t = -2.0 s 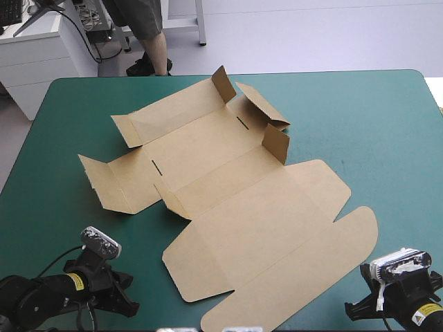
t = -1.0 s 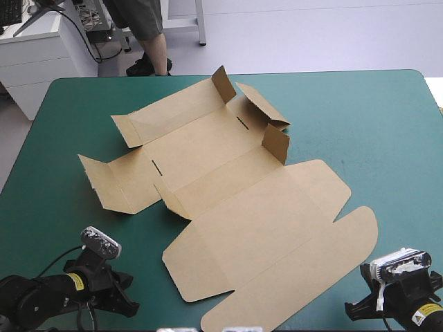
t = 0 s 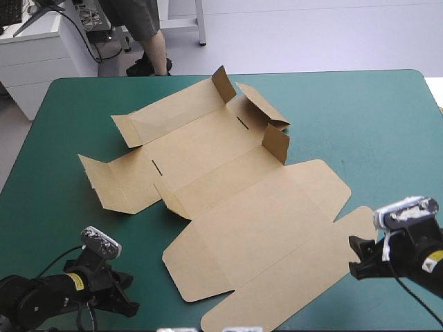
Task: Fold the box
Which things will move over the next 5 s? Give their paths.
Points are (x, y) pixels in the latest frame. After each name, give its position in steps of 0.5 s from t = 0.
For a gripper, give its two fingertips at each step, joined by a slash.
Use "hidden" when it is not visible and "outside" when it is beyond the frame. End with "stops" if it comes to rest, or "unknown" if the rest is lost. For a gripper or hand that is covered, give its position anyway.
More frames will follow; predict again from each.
brown cardboard box: (237, 199) (237, 199) (237, 199) (237, 199) (237, 199) (240, 197) (244, 194) (240, 196) (234, 200) (228, 206) (227, 216)
left gripper: (133, 278)/(130, 283) (134, 274)/(131, 280) (134, 274)/(131, 279) (134, 274)/(131, 279) (134, 274)/(131, 279) (134, 272)/(131, 278) (135, 269)/(132, 276) (134, 263)/(131, 270) (132, 257)/(129, 263) (131, 251)/(128, 257) (131, 251)/(128, 257)
right gripper: (350, 237)/(385, 230) (336, 174)/(355, 163) (293, 138)/(303, 126) (274, 141)/(283, 128) (270, 146)/(277, 134) (272, 142)/(276, 134) (274, 136)/(278, 131) (264, 134)/(266, 130) (249, 133)/(251, 129) (236, 135)/(236, 130) (227, 145)/(228, 138)

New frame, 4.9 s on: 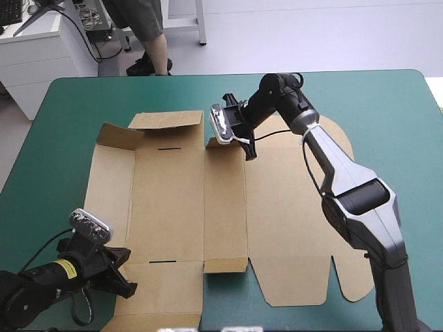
left gripper: (131, 251)/(128, 257) (131, 251)/(128, 257) (131, 247)/(128, 253) (131, 243)/(129, 250) (132, 239)/(129, 246) (139, 218)/(137, 225) (143, 191)/(142, 197) (132, 165)/(130, 171) (100, 164)/(99, 171) (68, 164)/(68, 170) (60, 176)/(40, 186)
right gripper: (228, 144)/(228, 140) (223, 149)/(225, 132) (256, 136)/(262, 122) (289, 123)/(300, 111) (323, 110)/(338, 101) (349, 175)/(364, 168) (368, 223)/(383, 218) (373, 234)/(389, 229) stops

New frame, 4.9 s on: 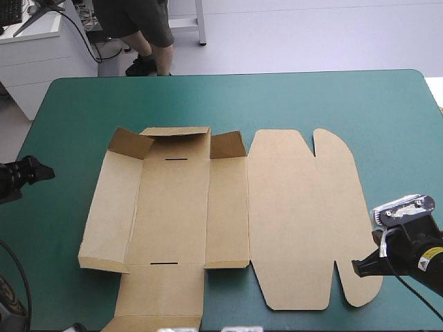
brown cardboard box: (229, 220) (229, 220) (229, 220) (230, 220) (230, 216) (229, 207) (230, 211) (230, 216) (239, 225) (235, 228) (235, 228)
left gripper: (53, 172)/(35, 181) (102, 204)/(78, 219) (125, 216)/(105, 228) (123, 218)/(112, 225) (123, 208)/(119, 211) (136, 168)/(133, 169) (161, 146)/(158, 145) (185, 125)/(184, 121) (205, 130)/(204, 125) (205, 138)/(204, 134) (206, 139)/(205, 136)
right gripper: (372, 234)/(388, 228) (372, 234)/(388, 228) (372, 234)/(388, 228) (372, 234)/(388, 228) (372, 233)/(388, 227) (372, 229)/(388, 224) (372, 228)/(388, 223) (372, 227)/(388, 222) (372, 227)/(388, 222) (374, 218)/(390, 213) (376, 203)/(393, 198)

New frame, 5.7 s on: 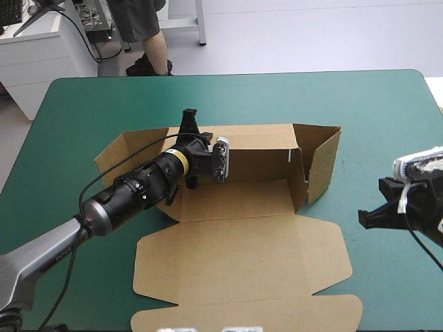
brown cardboard box: (235, 228) (235, 228) (235, 228) (235, 228) (235, 228) (233, 229) (232, 229) (232, 229) (232, 230) (232, 230) (245, 224)
left gripper: (208, 141)/(207, 138) (208, 141)/(207, 138) (208, 141)/(207, 138) (208, 141)/(207, 138) (208, 141)/(207, 138) (208, 141)/(207, 138) (208, 141)/(207, 138) (208, 141)/(208, 139) (209, 142)/(208, 139) (210, 142)/(209, 139) (227, 146)/(225, 154)
right gripper: (379, 182)/(396, 176) (344, 144)/(352, 130) (310, 107)/(309, 85) (308, 114)/(309, 92) (307, 129)/(310, 110) (306, 150)/(311, 134) (305, 171)/(311, 158) (300, 172)/(309, 163) (295, 171)/(306, 164) (289, 170)/(304, 165) (297, 166)/(310, 163)

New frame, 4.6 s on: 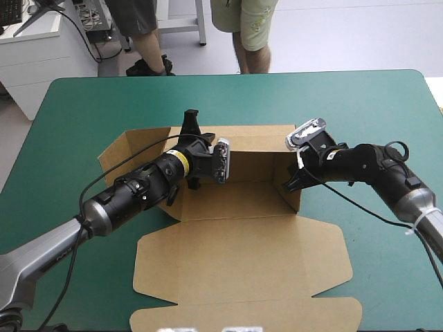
brown cardboard box: (232, 230) (248, 223) (263, 216) (263, 216) (263, 216) (263, 217) (262, 220) (264, 222) (262, 216) (257, 210) (256, 209)
left gripper: (210, 142)/(209, 139) (230, 146)/(228, 157) (248, 150)/(244, 174) (189, 137)/(186, 151) (130, 123)/(127, 129) (112, 149)/(110, 155) (115, 182)/(113, 189) (115, 179)/(113, 186) stops
right gripper: (288, 169)/(303, 165) (298, 166)/(311, 163) (309, 163)/(318, 160) (309, 163)/(318, 160) (309, 163)/(318, 160) (309, 163)/(319, 161) (311, 163)/(321, 161) (312, 157)/(322, 155) (301, 145)/(312, 143) (293, 143)/(309, 141) (298, 140)/(316, 138)

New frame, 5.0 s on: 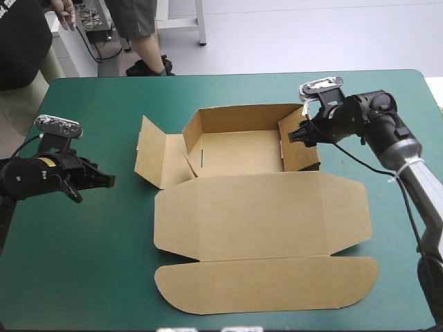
brown cardboard box: (256, 209) (256, 209) (259, 211) (262, 214) (279, 210) (308, 199) (315, 188) (302, 183) (295, 184) (288, 184) (271, 181)
left gripper: (115, 177)/(113, 184) (115, 177)/(113, 184) (115, 177)/(114, 184) (116, 178)/(115, 185) (116, 178)/(114, 185) (112, 177)/(111, 184) (101, 170)/(100, 177) (122, 165)/(121, 169) (146, 162)/(146, 166) (156, 154)/(156, 159) (149, 152)/(149, 157)
right gripper: (298, 140)/(316, 138) (295, 142)/(313, 139) (296, 142)/(311, 139) (298, 141)/(308, 139) (317, 134)/(324, 132) (355, 120)/(362, 117) (379, 112)/(386, 109) (372, 107)/(379, 105) (364, 108)/(372, 106) (356, 108)/(363, 106) (333, 104)/(341, 102)

